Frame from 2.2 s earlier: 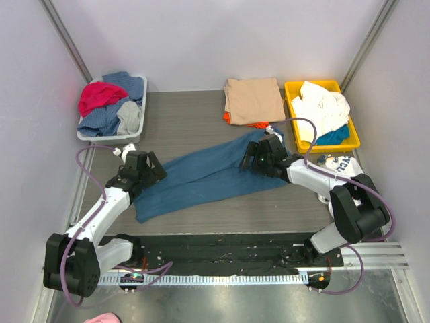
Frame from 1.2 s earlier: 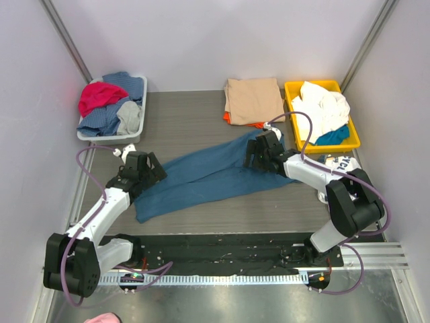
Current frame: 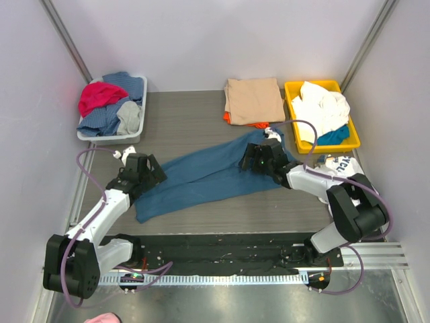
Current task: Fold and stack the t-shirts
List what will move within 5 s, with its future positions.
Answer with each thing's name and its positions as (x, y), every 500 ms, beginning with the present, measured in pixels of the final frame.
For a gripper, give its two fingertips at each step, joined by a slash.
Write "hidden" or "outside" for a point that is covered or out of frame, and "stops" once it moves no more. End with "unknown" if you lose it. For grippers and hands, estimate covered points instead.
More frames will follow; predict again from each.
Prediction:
robot's right gripper: (240, 164)/(256, 167) (239, 165)/(255, 169) (235, 166)/(250, 169) (231, 160)/(244, 161) (246, 165)/(264, 168) (245, 176)/(261, 181) (240, 175)/(256, 180) (242, 170)/(258, 176) (244, 163)/(261, 168) (247, 163)/(257, 165) (250, 162)/(253, 163)

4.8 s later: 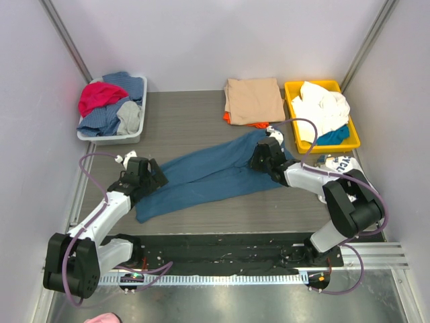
robot's left gripper: (146, 191)/(165, 179) (146, 191)/(165, 179) (146, 191)/(165, 179) (145, 191)/(164, 179) (145, 191)/(164, 179) (145, 188)/(164, 177) (181, 151)/(201, 148) (229, 153)/(247, 161) (236, 133)/(250, 147) (228, 135)/(240, 146) (235, 141)/(245, 150)
robot's right gripper: (249, 162)/(254, 163) (252, 161)/(252, 161) (250, 164)/(251, 165) (251, 177)/(252, 177) (249, 179)/(256, 182) (254, 165)/(264, 169) (265, 159)/(276, 163) (277, 157)/(288, 162) (278, 159)/(290, 163) stops

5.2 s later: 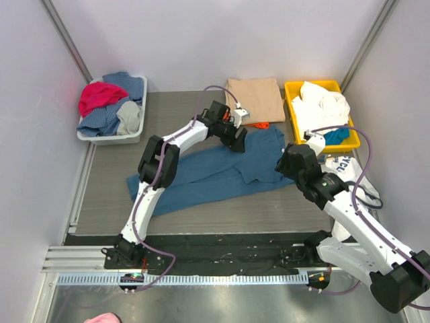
blue t-shirt: (214, 174) (214, 175) (191, 174) (165, 169) (158, 167) (158, 166) (158, 166) (163, 168) (177, 173) (191, 178) (200, 182)
robot's left gripper: (238, 143)/(246, 151) (241, 151)/(241, 152) (213, 150)/(213, 150) (177, 138)/(178, 138) (167, 128)/(183, 123) (175, 101)/(194, 98) (161, 113)/(182, 112) (151, 117)/(174, 118) (150, 123)/(173, 123) (152, 132)/(175, 132) (158, 141)/(179, 138)
robot's right gripper: (279, 161)/(291, 166) (281, 162)/(293, 167) (281, 162)/(293, 167) (281, 162)/(293, 167) (272, 165)/(285, 170) (231, 181)/(243, 185) (175, 194)/(187, 198) (155, 191)/(167, 196) (165, 190)/(165, 190) (215, 187)/(215, 187) (235, 202)/(242, 204)

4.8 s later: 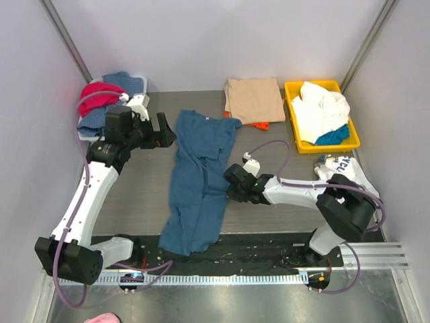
blue t-shirt: (200, 181) (201, 182) (203, 184) (203, 184) (199, 183) (194, 181) (190, 177) (188, 172) stops
robot's left gripper: (154, 137)/(176, 136) (166, 143)/(186, 139) (171, 130)/(190, 127) (173, 129)/(184, 127) (178, 128)/(178, 128) (162, 127)/(162, 126) (167, 116)/(167, 116) (168, 112)/(175, 107) (168, 111)/(183, 101) (171, 103)/(187, 95) (169, 127)/(186, 121)
robot's right gripper: (229, 194)/(229, 195) (238, 196)/(249, 200) (244, 187)/(255, 190) (249, 184)/(261, 187) (251, 183)/(262, 186) (250, 183)/(262, 187) (251, 184)/(263, 187) (249, 183)/(260, 186) (225, 153)/(238, 155) (201, 130)/(212, 130) (201, 128)/(210, 129)

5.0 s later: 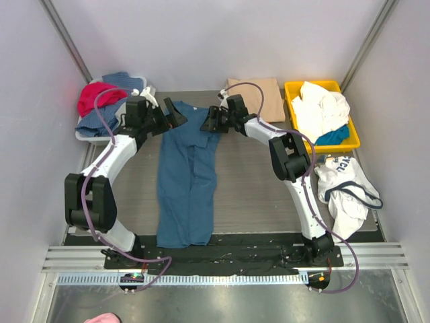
blue t-shirt: (188, 172) (188, 172) (189, 170) (189, 170) (189, 170) (189, 170) (189, 170) (189, 170) (193, 164) (200, 157) (200, 157)
robot's left gripper: (170, 126)/(187, 119) (166, 133)/(184, 127) (165, 137)/(183, 131) (161, 137)/(180, 132) (158, 171)/(178, 165) (152, 177)/(172, 169) (140, 174)/(161, 165) (139, 177)/(160, 167) (139, 178)/(161, 169) (145, 179)/(166, 171) (164, 207)/(184, 202)
robot's right gripper: (201, 130)/(210, 131) (199, 119)/(209, 121) (202, 113)/(212, 115) (205, 103)/(216, 104) (197, 178)/(215, 172) (203, 181)/(223, 176) (182, 174)/(202, 168) (185, 173)/(205, 168) (192, 158)/(212, 156) (200, 163)/(220, 159) (218, 175)/(239, 172)

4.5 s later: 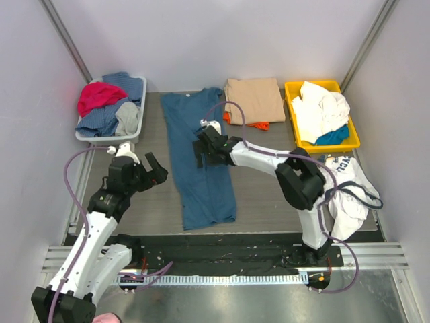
robot's left gripper: (146, 179)/(167, 171) (165, 209)/(184, 203) (176, 220)/(191, 217) (183, 220)/(187, 219) (186, 219)/(187, 219) (181, 222)/(181, 222) (181, 223)/(181, 223) (181, 223)/(181, 223) (180, 223)/(180, 223) (180, 226)/(180, 225) (193, 214)/(193, 214)
robot's right gripper: (200, 163)/(221, 159) (219, 177)/(240, 174) (227, 186)/(248, 184) (232, 193)/(254, 192) (233, 211)/(252, 214) (226, 210)/(241, 214) (222, 218)/(232, 220) (222, 220)/(226, 221) (232, 223)/(233, 223) (236, 225)/(236, 225) (225, 211)/(225, 211)

